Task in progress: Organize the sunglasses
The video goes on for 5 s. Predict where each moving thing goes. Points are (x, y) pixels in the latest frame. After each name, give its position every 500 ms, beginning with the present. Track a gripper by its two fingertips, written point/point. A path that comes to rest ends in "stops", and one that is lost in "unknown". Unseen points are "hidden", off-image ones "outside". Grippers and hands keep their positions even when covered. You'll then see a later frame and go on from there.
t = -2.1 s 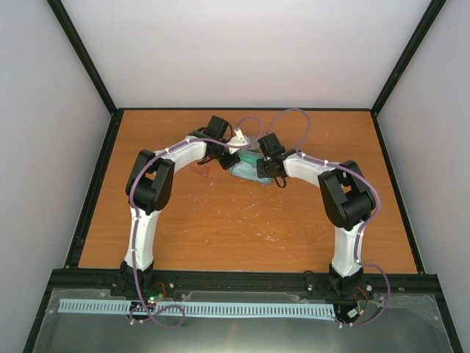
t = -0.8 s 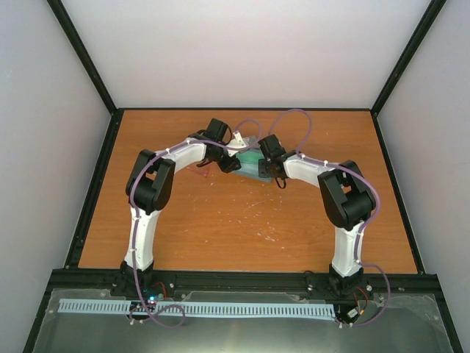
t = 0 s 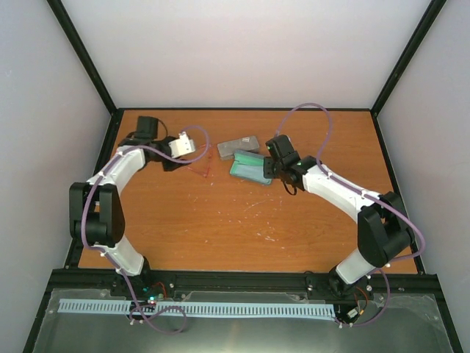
red-tinted sunglasses: (203, 161) (203, 161) (203, 161) (206, 166) (210, 171) (213, 176) (215, 178) (216, 180) (217, 181) (227, 189) (232, 199)
left gripper: (181, 166)/(184, 160) (175, 173)/(177, 165) (186, 172)/(189, 165) (190, 177)/(193, 170) (194, 183)/(197, 176) (197, 188)/(200, 182) (197, 190)/(201, 183) (198, 191)/(201, 184) (198, 192)/(201, 185) (204, 168)/(205, 164) (211, 155)/(211, 152)
right gripper: (264, 176)/(264, 170) (261, 179)/(261, 173) (260, 180)/(260, 174) (245, 179)/(244, 173) (229, 179)/(228, 172) (217, 178)/(215, 171) (217, 179)/(215, 173) (217, 180)/(214, 175) (217, 181)/(215, 177) (228, 186)/(227, 183) (232, 194)/(231, 191)

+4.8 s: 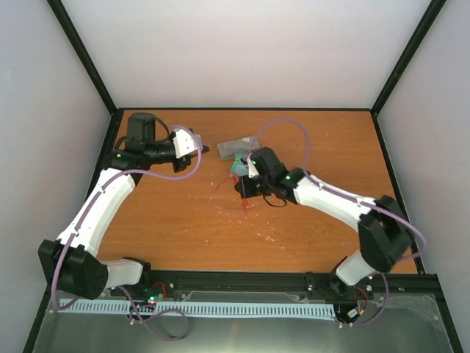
red-tinted sunglasses: (234, 195) (227, 199) (222, 193) (231, 181) (248, 164) (243, 161) (239, 166) (248, 174) (273, 168) (274, 171) (275, 176)
left gripper: (209, 151)/(209, 148) (217, 164)/(217, 161) (223, 172)/(223, 169) (221, 173)/(221, 170) (214, 173)/(214, 170) (223, 172)/(223, 169) (231, 166)/(232, 162) (235, 158)/(236, 151) (237, 142)/(238, 139) (238, 143)/(239, 140) (236, 154)/(238, 151)
right gripper: (236, 190)/(235, 187) (225, 193)/(225, 190) (221, 185)/(220, 182) (232, 173)/(232, 170) (255, 158)/(255, 155) (245, 155)/(245, 152) (237, 159)/(237, 156) (247, 168)/(247, 165) (274, 163)/(274, 160) (275, 166)/(275, 163) (275, 172)/(275, 169)

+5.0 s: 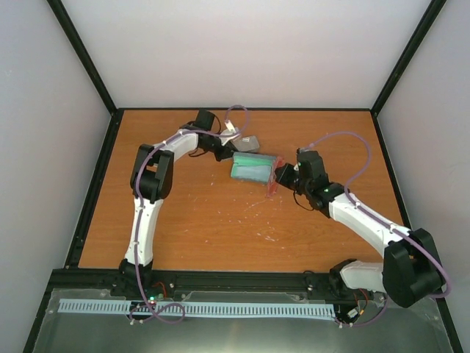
red-tinted sunglasses: (275, 176) (268, 177) (262, 175) (259, 170) (257, 168) (257, 167) (257, 169) (259, 171) stops
left gripper: (235, 155)/(237, 152) (234, 165)/(236, 162) (235, 174)/(236, 171) (237, 177)/(239, 174) (239, 177)/(240, 174) (239, 177)/(240, 174) (239, 177)/(240, 174) (239, 177)/(240, 174) (242, 173)/(243, 170) (249, 162)/(251, 159) (256, 165)/(257, 163)
right gripper: (275, 173)/(275, 170) (268, 175)/(269, 172) (262, 173)/(263, 170) (259, 167)/(260, 164) (257, 164)/(257, 161) (255, 163)/(256, 160) (256, 163)/(257, 159) (263, 165)/(264, 161) (269, 169)/(270, 166) (268, 172)/(269, 169) (268, 172)/(269, 169)

